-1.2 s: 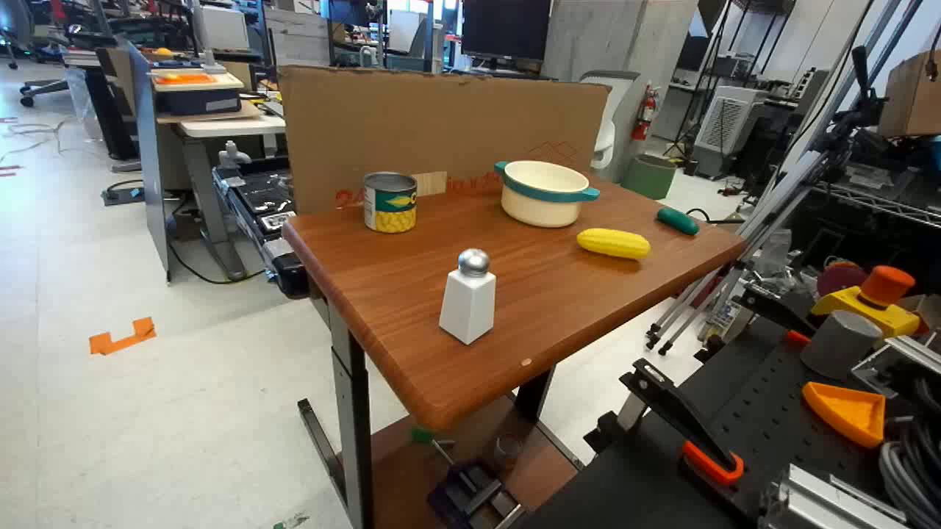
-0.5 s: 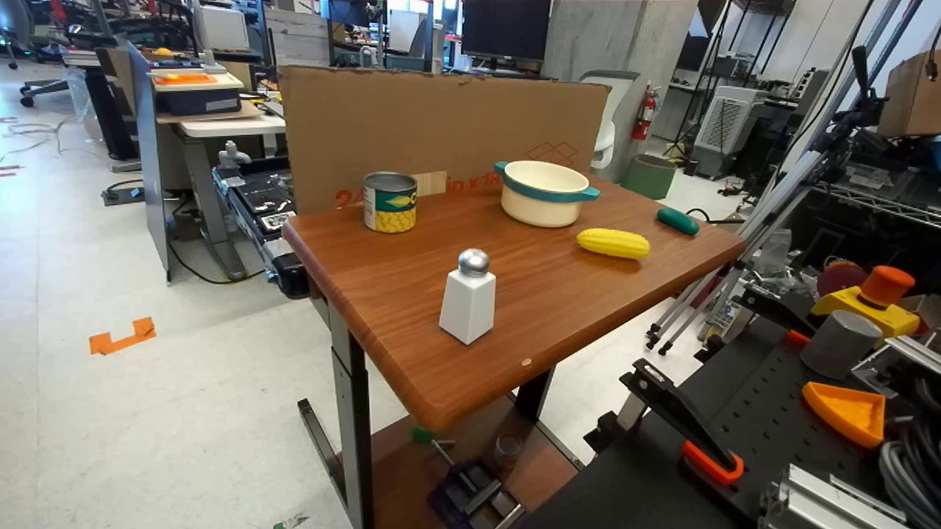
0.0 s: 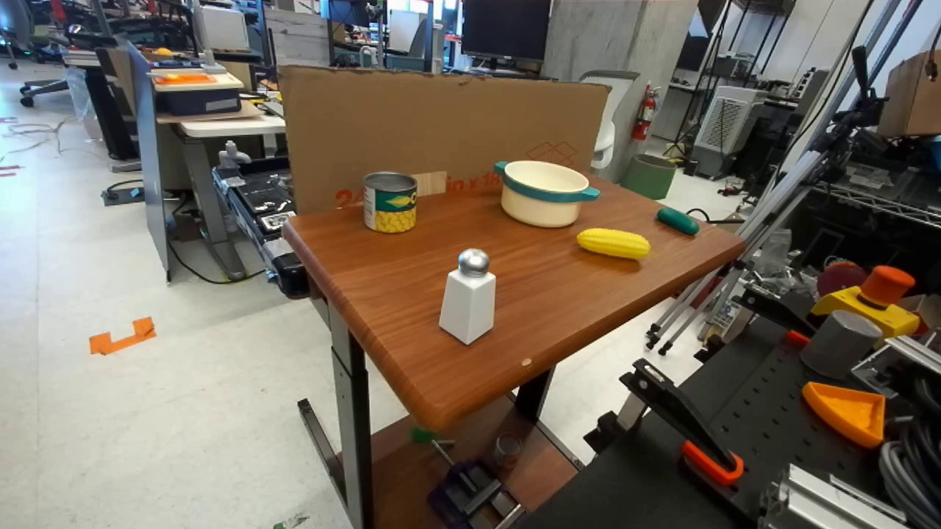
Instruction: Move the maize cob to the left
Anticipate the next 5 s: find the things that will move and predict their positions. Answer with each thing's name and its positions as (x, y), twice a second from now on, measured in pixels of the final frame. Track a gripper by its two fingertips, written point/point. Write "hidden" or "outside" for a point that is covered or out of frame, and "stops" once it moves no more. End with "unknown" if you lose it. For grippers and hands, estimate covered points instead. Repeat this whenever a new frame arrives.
yellow maize cob: (613, 244) (613, 244) (613, 244) (613, 244) (613, 244) (613, 244) (613, 244) (614, 243) (616, 241) (617, 241) (600, 269)
gripper: outside outside (807, 33)/(774, 44) (721, 101)/(692, 116) (673, 161)/(648, 181) (650, 201)/(630, 225) (644, 223)/(625, 250) (637, 247)/(623, 272) (642, 247)/(632, 262) (636, 247)/(626, 266) (619, 281)/(606, 305)

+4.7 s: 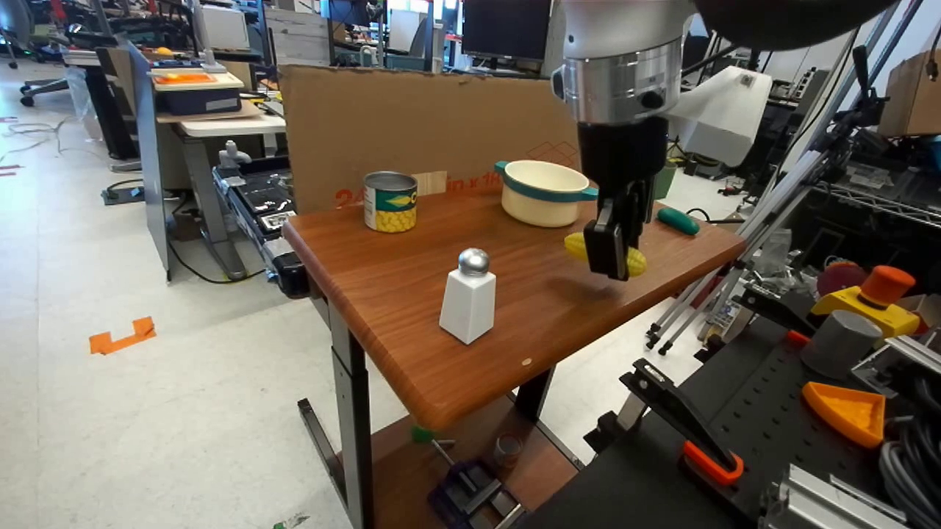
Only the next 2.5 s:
yellow maize cob: (606, 254) (599, 275) (610, 279) stops
gripper: (626, 261)/(616, 282) (622, 283)/(608, 307) (633, 287)/(617, 311) (640, 279)/(613, 312) (649, 266)/(606, 314) (655, 282)/(601, 323)

